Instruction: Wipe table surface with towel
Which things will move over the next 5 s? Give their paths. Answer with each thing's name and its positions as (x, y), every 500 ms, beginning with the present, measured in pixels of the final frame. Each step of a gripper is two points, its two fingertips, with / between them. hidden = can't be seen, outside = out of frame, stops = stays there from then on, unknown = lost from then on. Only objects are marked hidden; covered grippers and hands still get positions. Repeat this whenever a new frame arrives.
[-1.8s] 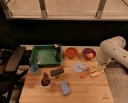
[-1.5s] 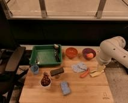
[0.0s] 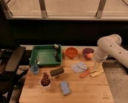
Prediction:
light blue towel: (79, 67) (79, 67) (79, 67) (79, 67) (79, 67) (79, 67) (79, 68) (79, 69) (80, 74) (81, 72) (76, 70)
robot's right gripper: (95, 69)/(92, 58) (86, 70)/(82, 60) (82, 70)/(77, 60) (82, 70)/(78, 60) (80, 69)/(77, 60) (80, 71)/(77, 61) (79, 70)/(78, 66) (79, 69)/(78, 68) (80, 73)/(80, 72) (81, 71)/(81, 70) (76, 69)/(76, 68)

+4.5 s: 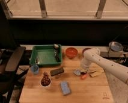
light blue towel: (81, 72) (76, 70) (72, 74) (76, 71) (81, 69) (73, 69) (78, 72) (80, 72) (78, 68) (79, 70) (79, 73)
robot's right gripper: (81, 71)/(81, 70) (76, 69)/(76, 68) (72, 72)/(71, 71) (80, 72)/(79, 71) (81, 68)/(81, 68) (74, 67)/(73, 67) (74, 72)/(74, 71) (82, 72)/(82, 71) (78, 67)/(78, 66) (73, 69)/(73, 69) (79, 72)/(78, 71)

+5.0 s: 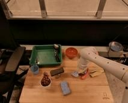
light blue towel: (79, 73) (78, 69) (75, 68) (76, 72) (82, 71) (77, 67) (77, 70) (77, 71) (78, 67) (75, 69) (78, 72)
robot's right gripper: (79, 72)/(78, 71) (80, 68)/(79, 67) (74, 67)/(74, 66) (75, 71)/(75, 70) (82, 70)/(81, 70) (78, 66)/(78, 66) (74, 69)/(74, 68) (80, 72)/(80, 71) (79, 67)/(79, 66) (74, 68)/(74, 67) (77, 72)/(77, 71)

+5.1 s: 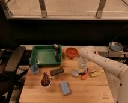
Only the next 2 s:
light blue towel: (79, 72) (79, 68) (72, 68) (75, 71) (80, 71)
robot's right gripper: (79, 72)/(78, 71) (80, 68)/(79, 67) (73, 67)/(72, 66) (74, 71)/(74, 71) (81, 70)/(80, 70)

